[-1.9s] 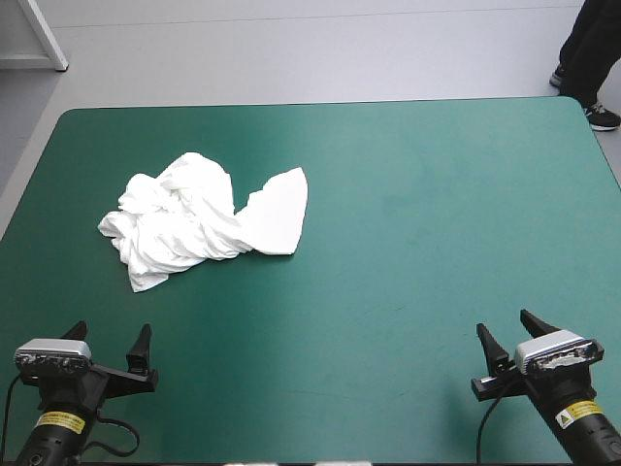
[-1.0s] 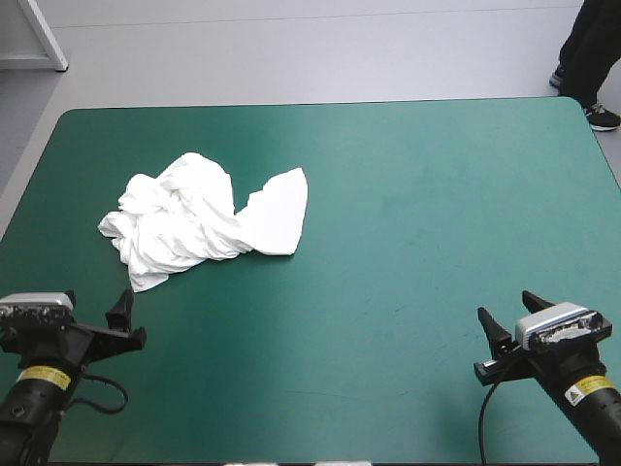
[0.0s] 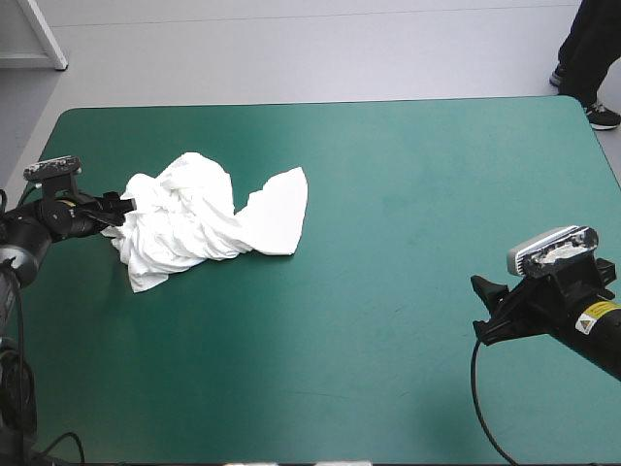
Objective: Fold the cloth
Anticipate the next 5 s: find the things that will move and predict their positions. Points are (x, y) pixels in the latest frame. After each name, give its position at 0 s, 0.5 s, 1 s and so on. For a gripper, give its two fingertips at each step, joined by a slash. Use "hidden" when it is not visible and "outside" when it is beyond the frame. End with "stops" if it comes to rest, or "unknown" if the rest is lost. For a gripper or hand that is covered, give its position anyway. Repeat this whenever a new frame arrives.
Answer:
white cloth shirt: (202, 219) (202, 219) (203, 219) (203, 220) (203, 220) (203, 220) (195, 212) (184, 200) (180, 169) (221, 126) (244, 169)
left gripper: (97, 212)/(123, 212) (114, 216)/(127, 216) (124, 219)/(129, 219) (125, 220)/(129, 220) (126, 221)/(130, 221) (127, 222)/(131, 222) (112, 195)/(116, 195) (91, 159)/(96, 159) (56, 110)/(62, 111) (10, 59)/(12, 60) (0, 84)/(2, 85)
right gripper: (473, 277)/(518, 264) (427, 214)/(462, 201) (365, 176)/(389, 162) (308, 178)/(323, 166) (300, 187)/(311, 179) (293, 195)/(298, 192) (291, 188)/(295, 186) (290, 175)/(295, 173) (325, 108)/(330, 105) (453, 34)/(459, 31) (517, 36)/(522, 31)

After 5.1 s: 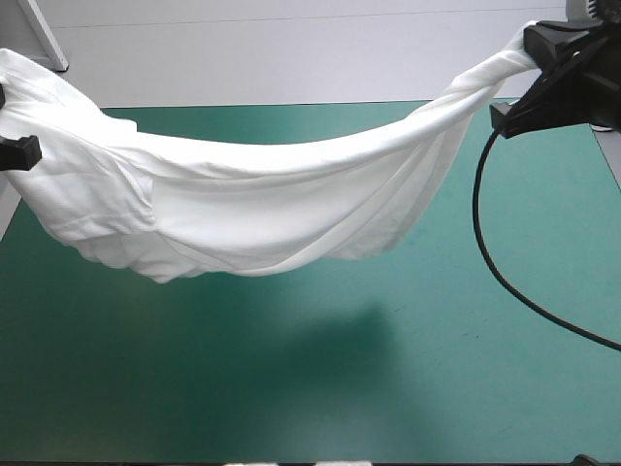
white cloth shirt: (246, 181) (266, 247) (268, 245) (270, 242) stops
left gripper: (0, 92)/(3, 93) (105, 183)/(111, 184) (100, 184)/(117, 189) (93, 184)/(122, 192) (85, 185)/(126, 195) (88, 222)/(125, 234) (102, 247)/(136, 254) (117, 257)/(141, 261) (128, 263)/(137, 264) stops
right gripper: (525, 41)/(530, 35) (389, 161)/(395, 158) (395, 162)/(408, 162) (403, 162)/(423, 163) (411, 161)/(439, 165) (411, 232)/(437, 233) (409, 274)/(435, 271) (391, 293)/(416, 289) (365, 308)/(386, 305) (368, 313)/(381, 311) (378, 314)/(384, 313)

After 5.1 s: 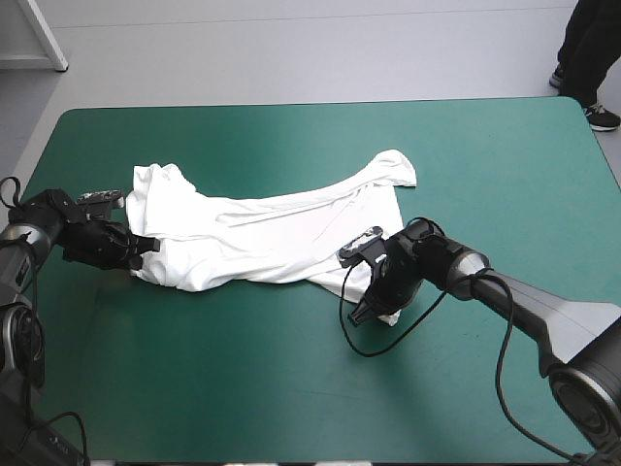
white cloth shirt: (272, 239) (258, 227) (243, 181) (257, 126) (273, 148) (279, 191) (281, 211) (280, 217) (281, 213) (282, 209) (284, 205)
left gripper: (132, 263)/(138, 264) (123, 210)/(128, 211) (67, 104)/(72, 104) (0, 0)/(2, 0) (15, 25)/(17, 26) (51, 82)/(55, 83) (93, 109)/(98, 110) (140, 118)/(145, 119) (156, 113)/(164, 116) (154, 128)/(172, 133) (145, 158)/(175, 164)
right gripper: (380, 314)/(385, 313) (380, 270)/(385, 269) (427, 135)/(433, 134) (545, 0)/(553, 0) (573, 17)/(581, 16) (497, 55)/(504, 53) (442, 78)/(449, 76) (400, 92)/(405, 90) (402, 89)/(409, 87) (408, 110)/(421, 108) (412, 146)/(435, 143)

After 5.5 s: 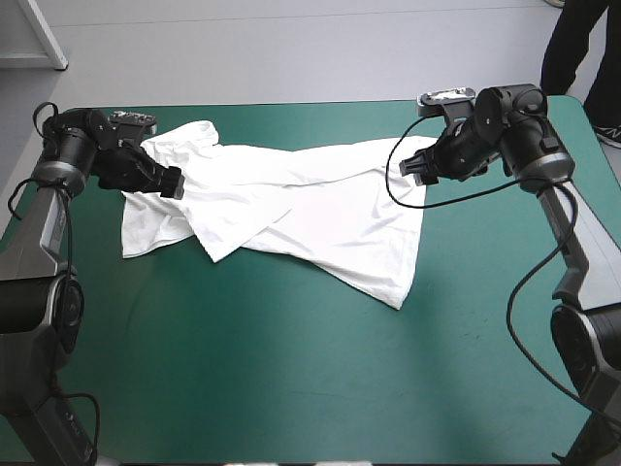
white cloth shirt: (285, 202) (285, 202) (286, 202) (286, 202) (286, 201) (283, 192) (276, 156) (281, 145) (293, 147) (297, 186) (303, 207)
left gripper: (136, 186)/(179, 194) (121, 241)/(164, 245) (135, 252)/(151, 253) (138, 251)/(143, 252) (137, 249)/(142, 250) (128, 209)/(133, 211) (64, 72)/(71, 74) (29, 18)/(33, 19) (6, 4)/(7, 4) (65, 24)/(71, 25) (140, 63)/(145, 64)
right gripper: (415, 181)/(448, 177) (422, 233)/(455, 228) (397, 251)/(427, 243) (385, 278)/(415, 267) (387, 285)/(394, 284) (403, 239)/(408, 237) (466, 64)/(473, 62) (532, 5)/(538, 3) (597, 1)/(602, 1) (506, 17)/(513, 16) (432, 49)/(437, 47)

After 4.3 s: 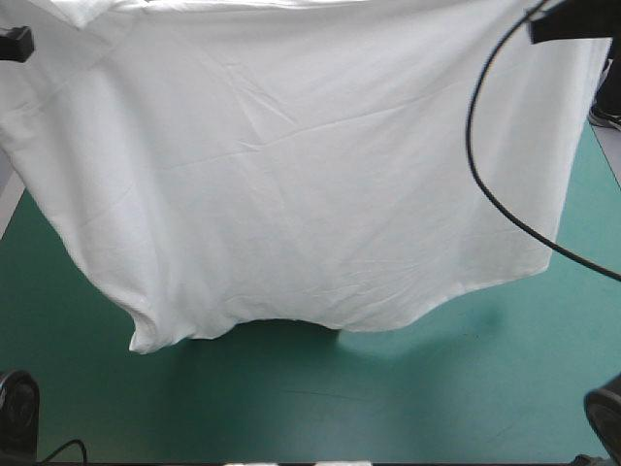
white cloth shirt: (292, 160) (302, 209) (304, 206) (305, 213) (306, 219) stops
left gripper: (5, 0)/(12, 0) (121, 48)/(126, 49) (157, 79)/(163, 80) (154, 101)/(176, 106) (149, 130)/(186, 138) (121, 237)/(165, 246) (132, 300)/(175, 304) (146, 307)/(165, 309) (134, 300)/(140, 301) (138, 277)/(144, 277) (146, 267)/(173, 271)
right gripper: (577, 0)/(585, 0) (440, 34)/(446, 32) (423, 65)/(428, 63) (415, 90)/(434, 89) (411, 122)/(442, 121) (446, 206)/(477, 203) (452, 216)/(483, 212) (456, 215)/(486, 211) (461, 214)/(491, 210) stops

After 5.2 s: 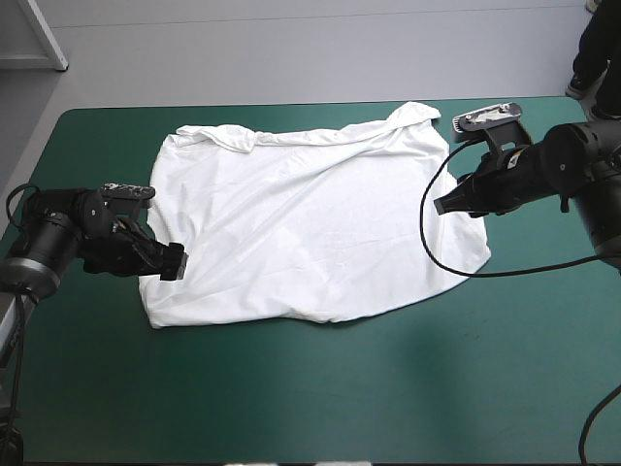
white cloth shirt: (305, 219) (305, 219) (304, 219) (279, 230) (235, 243) (216, 242) (210, 242) stops
left gripper: (135, 269)/(179, 276) (140, 291)/(184, 295) (168, 300)/(181, 301) (123, 302)/(129, 303) (58, 272)/(64, 273) (40, 229)/(53, 230) (37, 214)/(67, 215) (85, 159)/(121, 164) (159, 192)/(196, 205) (246, 271)/(281, 293) (282, 324)/(314, 349)
right gripper: (461, 214)/(492, 211) (460, 214)/(491, 211) (460, 214)/(491, 211) (463, 214)/(494, 211) (462, 214)/(493, 211) (461, 214)/(492, 211) (461, 214)/(492, 211) (464, 211)/(493, 207) (462, 216)/(490, 213) (459, 225)/(485, 223) (451, 225)/(478, 222)

